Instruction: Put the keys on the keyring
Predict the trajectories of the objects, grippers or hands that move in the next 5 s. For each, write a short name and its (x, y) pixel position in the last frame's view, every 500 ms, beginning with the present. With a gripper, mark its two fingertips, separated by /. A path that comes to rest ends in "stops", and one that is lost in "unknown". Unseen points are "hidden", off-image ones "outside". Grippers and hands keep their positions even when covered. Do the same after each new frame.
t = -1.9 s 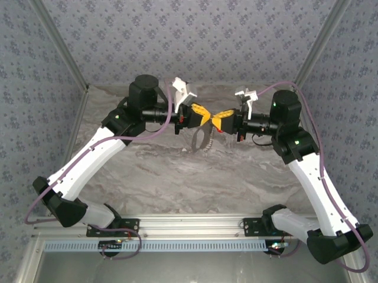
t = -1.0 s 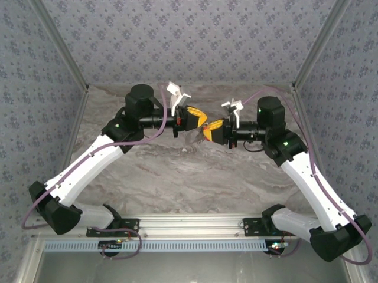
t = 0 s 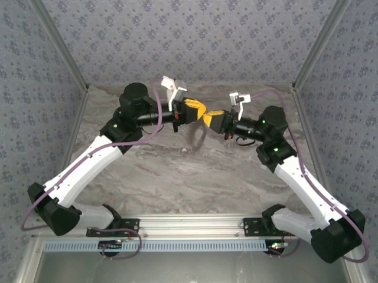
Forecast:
grey metal keyring plate: (197, 133) (216, 128) (202, 126) (193, 125) (198, 130) (204, 135) (206, 138) (206, 144) (209, 144) (212, 137) (212, 132)
key with red tag: (208, 121) (211, 123) (207, 121) (204, 119) (209, 123) (214, 126) (216, 135) (214, 133) (214, 130) (215, 126) (216, 122)
robot's left gripper: (205, 108)/(205, 108) (204, 106)/(204, 106) (205, 103)/(205, 103) (205, 103)/(205, 103) (201, 103)/(205, 113) (200, 113)/(204, 126) (208, 116)/(209, 125) (210, 120)/(210, 127) (212, 124)/(212, 124) (214, 120)/(214, 120) (213, 113)/(213, 113)
robot's right gripper: (203, 118)/(203, 117) (227, 121)/(229, 117) (222, 104)/(223, 101) (206, 107)/(207, 105) (215, 106)/(215, 106) (217, 115)/(217, 115) (213, 124)/(213, 123) (212, 124)/(212, 123) (212, 122)/(212, 122) (227, 116)/(230, 111) (213, 126)/(218, 119)

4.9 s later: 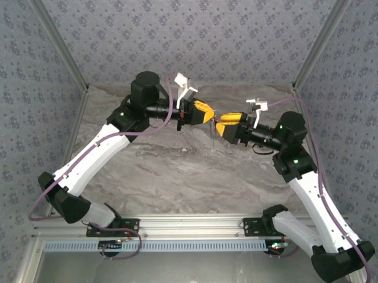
grey metal keyring plate: (213, 131) (206, 134) (200, 137) (196, 138) (202, 135) (207, 120) (209, 127) (216, 132) (207, 143) (207, 145) (214, 140)
key with red tag: (217, 122) (215, 123) (213, 123) (211, 124) (209, 123) (212, 117) (212, 119) (221, 113) (216, 130) (214, 134) (215, 130)
robot's left gripper: (213, 114)/(213, 114) (212, 112)/(212, 112) (210, 113)/(210, 113) (210, 112)/(210, 112) (211, 112)/(211, 112) (210, 110)/(210, 110) (210, 110)/(210, 110) (206, 109)/(208, 117) (207, 112)/(207, 122) (209, 119)/(209, 127) (211, 123)/(211, 126)
robot's right gripper: (217, 125)/(221, 119) (211, 127)/(212, 125) (206, 128)/(206, 128) (203, 134)/(208, 129) (228, 118)/(232, 113) (216, 110)/(219, 106) (212, 110)/(213, 109) (220, 106)/(221, 106) (216, 120)/(216, 120) (213, 125)/(213, 125) (213, 123)/(213, 123)

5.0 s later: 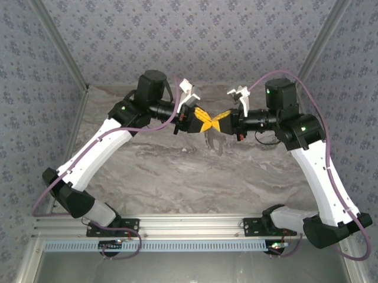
grey metal keyring plate: (214, 140) (208, 142) (207, 137) (209, 131) (210, 129) (209, 138) (209, 139) (210, 132) (211, 142) (209, 133) (213, 130)
key with red tag: (215, 130) (214, 129) (216, 127) (216, 123) (218, 121) (220, 122) (221, 121) (219, 117) (221, 122) (220, 116) (220, 114)
robot's left gripper: (211, 123)/(211, 125) (214, 122)/(214, 122) (214, 118)/(214, 118) (213, 117)/(213, 117) (213, 116)/(213, 116) (213, 117)/(213, 117) (213, 117)/(213, 117) (213, 117)/(213, 117) (213, 117)/(213, 117) (213, 117)/(213, 117) (212, 114)/(213, 121)
robot's right gripper: (213, 123)/(213, 123) (226, 116)/(231, 111) (220, 133)/(228, 127) (209, 136)/(219, 128) (210, 127)/(221, 119) (218, 128)/(218, 127) (220, 130)/(221, 130) (217, 122)/(217, 122) (221, 130)/(222, 130) (219, 124)/(220, 123) (220, 122)/(220, 122)

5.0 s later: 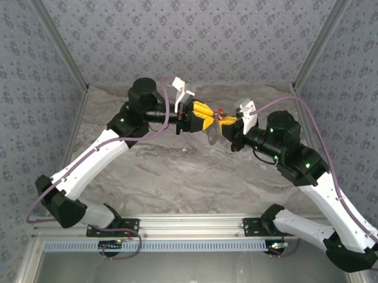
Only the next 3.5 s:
grey metal keyring plate: (213, 130) (210, 133) (192, 124) (184, 136) (178, 140) (175, 143) stops
key with red tag: (220, 114) (212, 111) (190, 116) (183, 147) (181, 158) (179, 165) stops
robot's left gripper: (213, 114)/(213, 120) (184, 110)/(191, 123) (160, 115)/(172, 123) (159, 119)/(170, 126) (158, 121)/(171, 128) (138, 122)/(159, 125) (98, 140)/(121, 137) (107, 144)/(127, 142)
robot's right gripper: (220, 122)/(220, 122) (213, 120)/(214, 119) (188, 117)/(189, 116) (183, 155)/(184, 155) (178, 171)/(185, 169) (233, 136)/(253, 135) (268, 138)/(288, 147) (256, 139)/(276, 142)

